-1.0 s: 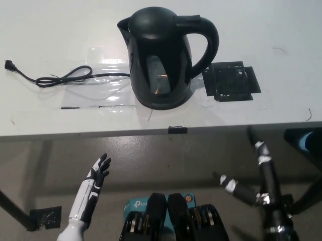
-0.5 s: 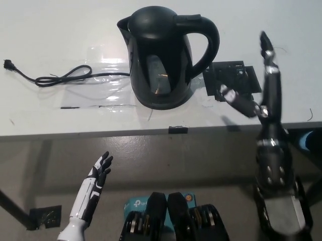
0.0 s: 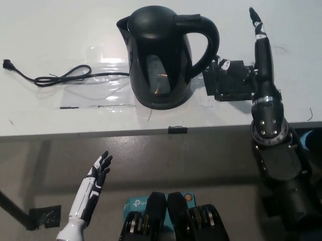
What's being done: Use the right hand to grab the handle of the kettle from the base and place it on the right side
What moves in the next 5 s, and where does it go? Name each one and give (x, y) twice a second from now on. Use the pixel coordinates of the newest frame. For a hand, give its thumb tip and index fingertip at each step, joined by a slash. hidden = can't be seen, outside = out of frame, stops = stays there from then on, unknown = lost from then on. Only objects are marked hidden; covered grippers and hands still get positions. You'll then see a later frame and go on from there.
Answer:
black electric kettle: (164, 56) (164, 56) (164, 56) (164, 56) (164, 55) (163, 55) (164, 50) (167, 44) (194, 11) (232, 6) (249, 35)
left robot hand: (109, 170)/(107, 152) (109, 169)/(107, 151) (110, 167)/(108, 149) (110, 167)/(108, 149) (110, 166)/(108, 148) (110, 165)/(108, 147) (110, 161)/(108, 144) stops
right robot hand: (214, 57)/(251, 9) (207, 51)/(245, 1) (206, 49)/(243, 0) (199, 51)/(233, 0) (193, 49)/(223, 1) (195, 33)/(205, 7) (197, 27)/(197, 8) (200, 23)/(202, 3) (232, 0)/(236, 0) (274, 4)/(281, 0) (288, 22)/(295, 4)

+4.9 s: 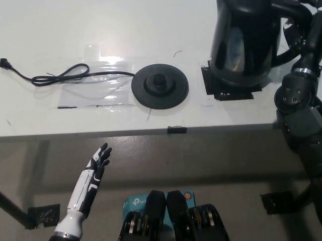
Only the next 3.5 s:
black electric kettle: (249, 31) (247, 49) (246, 50) (244, 50) stops
right robot hand: (289, 19)/(295, 0) (286, 34)/(293, 18) (285, 38)/(315, 5) (277, 50)/(305, 17) (274, 57)/(313, 14) (279, 65)/(320, 17) (259, 106)/(295, 58) (215, 163)/(254, 108)

